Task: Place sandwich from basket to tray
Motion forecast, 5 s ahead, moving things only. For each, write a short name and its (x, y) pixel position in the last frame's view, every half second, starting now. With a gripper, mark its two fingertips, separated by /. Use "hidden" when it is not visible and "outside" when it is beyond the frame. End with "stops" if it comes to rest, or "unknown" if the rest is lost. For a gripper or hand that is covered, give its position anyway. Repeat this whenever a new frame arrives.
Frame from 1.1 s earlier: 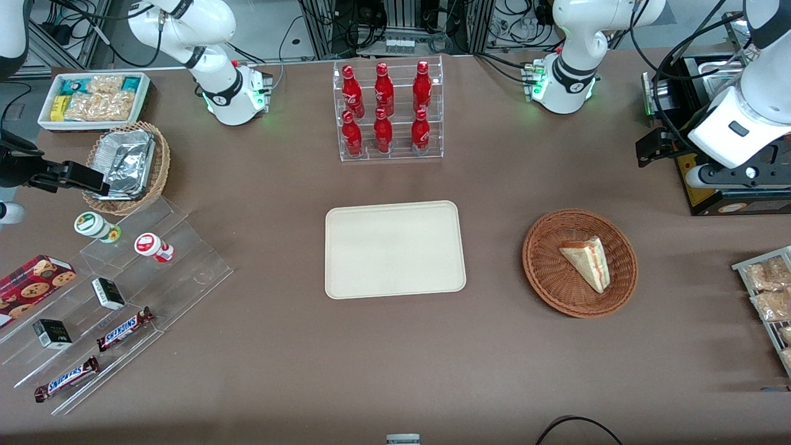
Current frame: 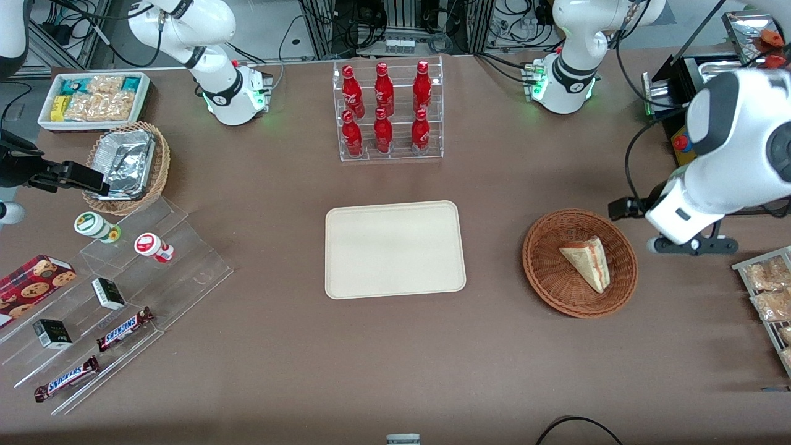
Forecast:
triangular sandwich: (588, 262) (588, 262) (588, 262) (588, 262) (588, 262) (588, 262) (586, 259) (562, 255) (494, 258) (440, 259) (406, 255)
gripper: (615, 217)/(659, 217) (602, 236)/(642, 235) (597, 244)/(629, 228) (592, 249)/(619, 230) (585, 260)/(609, 241) (580, 263)/(599, 246) (586, 255)/(593, 249) (568, 242)/(573, 241) (496, 243)/(501, 243) (431, 241)/(437, 241) (398, 241)/(403, 240)

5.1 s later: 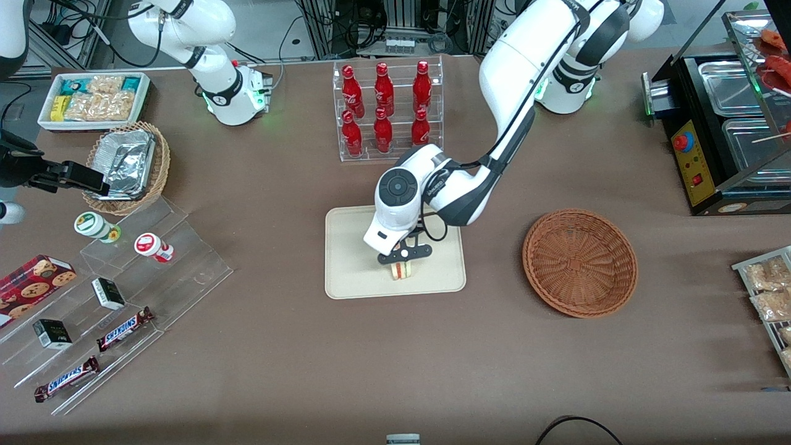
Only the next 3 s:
gripper: (395, 241)/(400, 240) (394, 241)/(399, 239) (381, 243)/(408, 237) (383, 231)/(420, 225) (457, 242)/(498, 237) (506, 231)/(549, 227) (552, 214)/(598, 211)

